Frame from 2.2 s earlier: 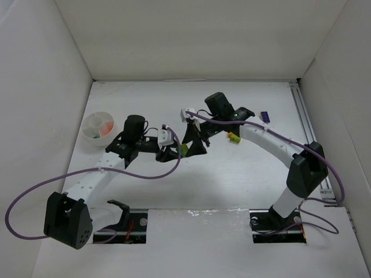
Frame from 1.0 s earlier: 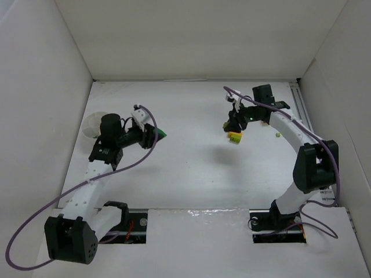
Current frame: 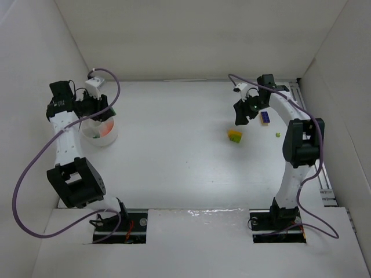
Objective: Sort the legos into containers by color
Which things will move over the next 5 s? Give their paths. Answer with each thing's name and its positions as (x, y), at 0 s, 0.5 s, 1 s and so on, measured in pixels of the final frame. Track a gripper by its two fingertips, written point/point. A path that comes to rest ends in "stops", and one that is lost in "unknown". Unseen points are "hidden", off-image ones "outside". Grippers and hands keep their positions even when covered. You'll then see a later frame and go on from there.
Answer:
dark green lego brick: (111, 113) (103, 123) hidden hidden hidden (91, 134) stops
robot's left gripper: (108, 110)/(114, 112) (101, 119)/(106, 122) (93, 125)/(98, 128) (86, 127)/(92, 130) (85, 127)/(91, 130) (83, 124)/(91, 127) (83, 121)/(91, 124) (87, 102)/(97, 102) (75, 101)/(93, 101) (90, 113)/(110, 110) (97, 115)/(116, 112)
robot's right gripper: (236, 124)/(243, 116) (235, 113)/(242, 106) (233, 109)/(242, 103) (232, 108)/(241, 102) (232, 108)/(241, 102) (231, 109)/(240, 102) (229, 110)/(238, 104) (227, 113)/(236, 107) stops

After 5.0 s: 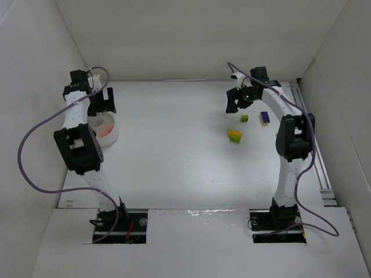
robot's left gripper: (96, 115)/(116, 112) (97, 115)/(117, 112) (104, 115)/(122, 114) (108, 116)/(126, 117) (110, 117)/(127, 119) (113, 121)/(130, 124) (114, 123)/(130, 127) (113, 128)/(130, 132) (112, 129)/(130, 133) (103, 114)/(124, 117) (93, 112)/(117, 112)
robot's right gripper: (226, 112)/(236, 107) (225, 112)/(235, 107) (225, 112)/(235, 107) (224, 112)/(235, 107) (224, 112)/(235, 106) (224, 113)/(234, 107) (224, 114)/(234, 108) (224, 114)/(234, 108) (224, 113)/(233, 108) (224, 110)/(234, 104) (235, 95)/(252, 89)

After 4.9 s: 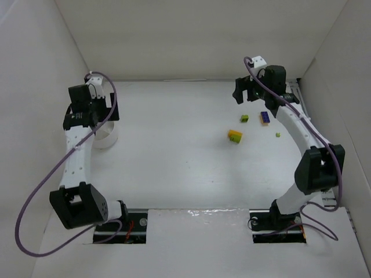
robot's left gripper: (94, 113)/(117, 112) (106, 121)/(128, 122) (109, 121)/(131, 124) (111, 126)/(132, 129) (112, 127)/(133, 130) (113, 128)/(134, 131) stops
robot's right gripper: (233, 94)/(250, 88) (245, 108)/(263, 103) (247, 119)/(259, 116) (249, 127)/(259, 121) (235, 131)/(244, 124) (227, 133)/(235, 125) (228, 133)/(235, 125) (230, 134)/(235, 128) (231, 137)/(237, 130) (233, 137)/(237, 132) (234, 139)/(237, 134)

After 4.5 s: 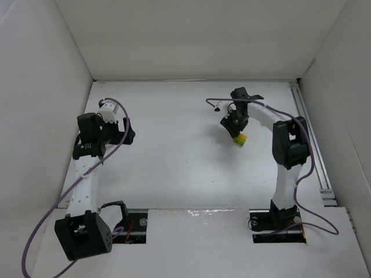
long lime lego brick: (239, 141) (238, 140) (237, 138) (207, 128) (177, 117) (172, 117) (170, 118) (169, 119) (168, 121) (139, 128) hidden
yellow lego brick: (241, 136) (240, 135) (239, 133) (211, 124) (183, 114) (177, 115) (175, 115) (174, 116) (177, 120) (202, 127) (215, 132)
robot's left gripper: (114, 130)/(135, 133) (114, 130)/(135, 133) (118, 131)/(139, 136) (141, 132)/(156, 136) (150, 123)/(163, 123) (159, 116)/(170, 117) (162, 115)/(172, 115) (166, 114)/(171, 114) (165, 115)/(170, 115) (132, 120)/(139, 121) (110, 135)/(117, 133)
robot's right gripper: (233, 137)/(237, 131) (234, 139)/(237, 134) (230, 134)/(233, 131) (188, 111)/(192, 109) (176, 107)/(181, 107) (170, 108)/(174, 108) (168, 109)/(172, 108) (166, 109)/(170, 109) (173, 113)/(177, 112) (202, 118)/(206, 117) (210, 125)/(222, 124)

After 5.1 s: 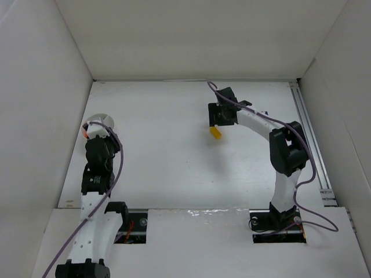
robot's left gripper: (107, 136)/(114, 134) (91, 142)/(98, 139) (90, 130)/(97, 128) (93, 131)/(99, 130) (92, 131)/(99, 130) (91, 131)/(98, 129) (87, 124)/(104, 122) (95, 105)/(116, 108) (101, 106)/(124, 109) stops
robot's right gripper: (212, 124)/(223, 124) (207, 126)/(218, 125) (201, 124)/(210, 123) (198, 121)/(208, 120) (197, 123)/(206, 123) (197, 123)/(206, 122) (200, 124)/(210, 123) (236, 113)/(249, 113) (239, 114)/(252, 115) (240, 114)/(253, 115) (241, 117)/(252, 117)

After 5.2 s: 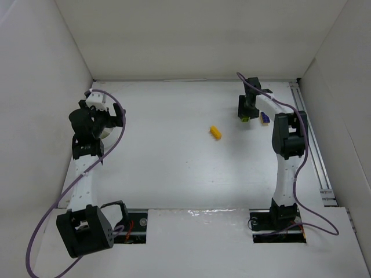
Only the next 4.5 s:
small lime lego brick: (245, 118) (227, 109) (204, 106) (182, 109) (177, 108) (175, 108) (174, 108) (166, 111) (153, 117) hidden
robot's left gripper: (102, 107)/(124, 109) (114, 108)/(134, 116) (153, 116)/(163, 132) (166, 111)/(172, 122) (168, 107)/(175, 117) (167, 105)/(174, 113) (171, 106)/(174, 110) (168, 110)/(172, 113) (136, 117)/(140, 120) (101, 138)/(105, 141)
robot's right gripper: (242, 118)/(251, 118) (233, 116)/(239, 117) (192, 108)/(195, 110) (176, 107)/(177, 110) (170, 107)/(171, 111) (169, 107)/(170, 111) (168, 107)/(170, 111) (173, 101)/(175, 107) (226, 90)/(237, 91) (246, 89)/(259, 89)

